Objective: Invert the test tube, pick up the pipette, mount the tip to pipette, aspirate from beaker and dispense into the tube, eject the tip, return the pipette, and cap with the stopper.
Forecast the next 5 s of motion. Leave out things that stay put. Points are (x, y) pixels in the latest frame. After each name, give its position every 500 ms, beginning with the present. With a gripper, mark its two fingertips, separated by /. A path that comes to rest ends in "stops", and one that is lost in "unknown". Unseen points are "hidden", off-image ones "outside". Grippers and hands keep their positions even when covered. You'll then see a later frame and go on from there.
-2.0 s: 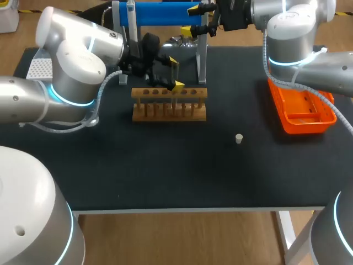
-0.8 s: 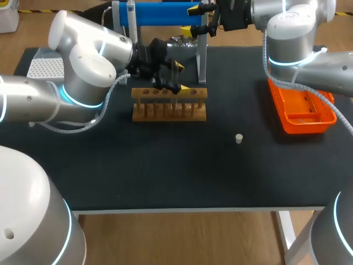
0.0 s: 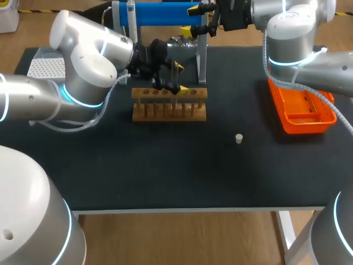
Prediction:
robot's right gripper: (179, 30)/(186, 14) (179, 30)/(186, 14) (179, 30)/(186, 14) (179, 30)/(186, 14) (201, 37)/(210, 21) (236, 78)/(248, 62) (251, 118)/(264, 99) (252, 141)/(265, 122) (241, 149)/(254, 131) (232, 147)/(246, 131) (229, 145)/(243, 129)

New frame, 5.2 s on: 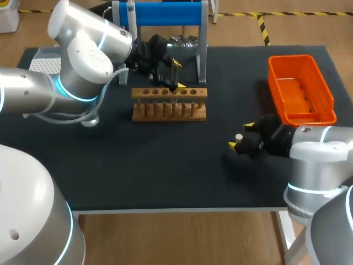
small white stopper: (239, 139) (239, 139) (239, 139) (239, 139) (239, 139) (238, 138) (235, 134) (234, 121) (231, 97) (218, 76) (204, 63)
robot's right gripper: (229, 144)/(242, 129) (231, 141)/(239, 132) (232, 141)/(238, 134) (232, 141)/(238, 134) (232, 140)/(238, 135) (233, 139)/(237, 136) (233, 138)/(236, 135) (230, 122)/(232, 119) (227, 97)/(229, 93) (212, 75)/(213, 71) (198, 64)/(199, 61)

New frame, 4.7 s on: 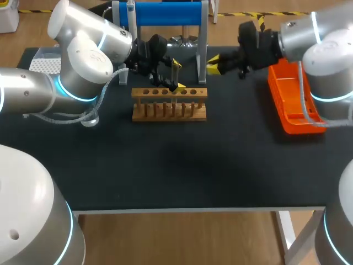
small white stopper: (211, 69) (199, 60) (192, 58) (187, 57) (182, 57) (178, 57) (176, 59) stops
robot's right gripper: (206, 70)/(207, 66) (194, 61)/(194, 58) (186, 57)/(186, 54) (181, 58)/(181, 55) (178, 59)/(178, 56) (173, 59)/(174, 56) (172, 61)/(173, 57) (172, 61)/(172, 57) stops

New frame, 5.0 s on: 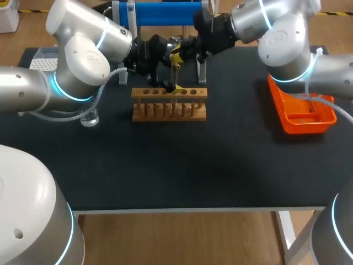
robot's right gripper: (170, 59)/(170, 56) (171, 60)/(171, 57) (169, 60)/(170, 56) (169, 59)/(169, 56) (170, 63)/(170, 59) (172, 68)/(173, 63) (181, 70)/(183, 52) (186, 60)/(186, 56) (178, 57)/(178, 57) (172, 56)/(172, 56) (169, 58)/(169, 58)

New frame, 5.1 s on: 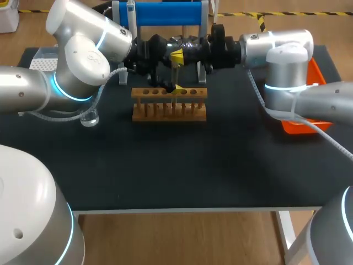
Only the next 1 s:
robot's right gripper: (169, 57)/(169, 57) (169, 58)/(169, 58) (174, 51)/(174, 51)

